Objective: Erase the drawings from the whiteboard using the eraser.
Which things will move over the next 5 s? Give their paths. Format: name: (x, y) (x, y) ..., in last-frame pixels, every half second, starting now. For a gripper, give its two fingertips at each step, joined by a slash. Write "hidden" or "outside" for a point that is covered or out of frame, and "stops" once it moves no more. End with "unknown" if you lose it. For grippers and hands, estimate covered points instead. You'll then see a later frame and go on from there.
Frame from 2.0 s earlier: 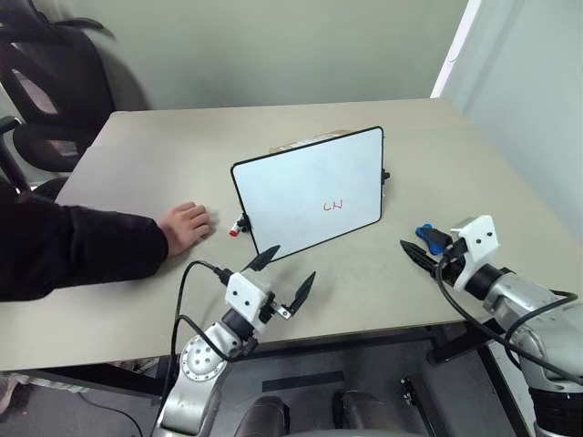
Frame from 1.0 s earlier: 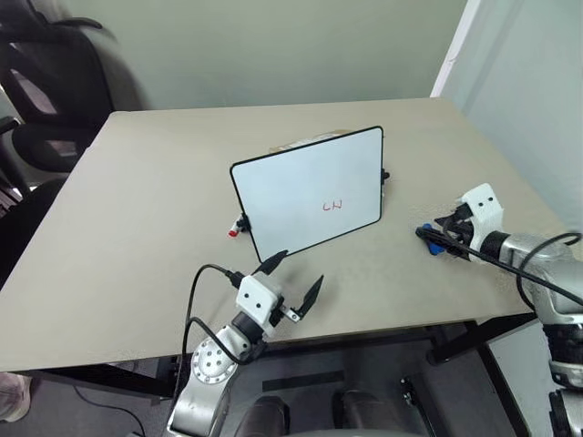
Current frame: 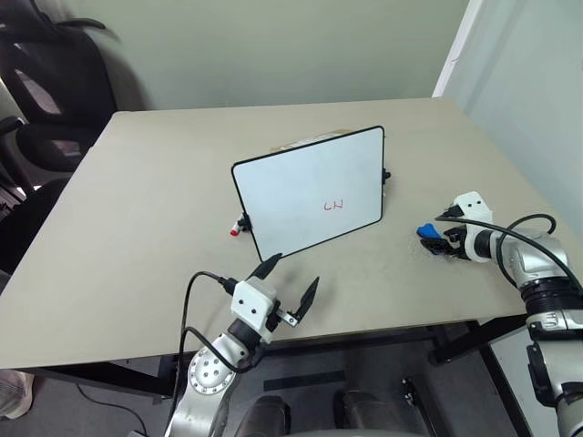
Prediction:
blue eraser: (432, 239) (423, 218) (350, 198) (344, 215) (332, 188) (338, 203) (339, 202) (337, 209) (339, 221) (341, 198) (327, 211)
right gripper: (420, 240)/(440, 233) (414, 219)/(427, 213) (342, 201)/(354, 194) (336, 216)/(346, 208) (325, 193)/(337, 185) (331, 207)/(343, 198) (331, 205)/(344, 196) (330, 213)/(343, 203) (331, 224)/(344, 216) (333, 202)/(346, 193) (320, 215)/(332, 206)

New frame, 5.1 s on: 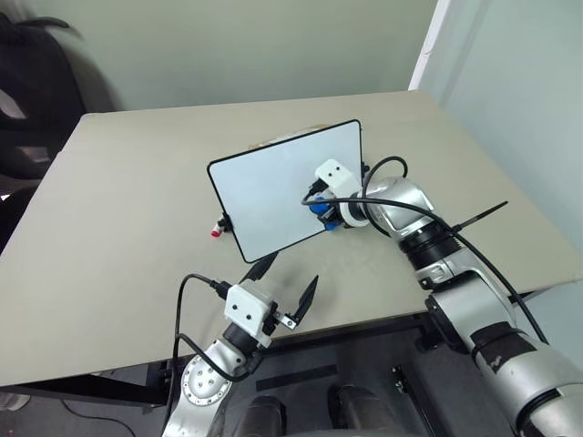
blue eraser: (324, 213) (325, 214) (321, 229) (324, 216) (317, 210) (315, 205) (315, 209) (316, 217) (336, 202) (382, 207) (410, 236)
right gripper: (317, 218)/(330, 208) (318, 217)/(332, 208) (313, 233)/(327, 224) (318, 221)/(331, 212) (310, 215)/(324, 206) (308, 210)/(321, 200) (309, 213)/(321, 204) (310, 223)/(323, 213) (329, 208)/(343, 197) (374, 212)/(388, 201) (400, 236)/(419, 226)

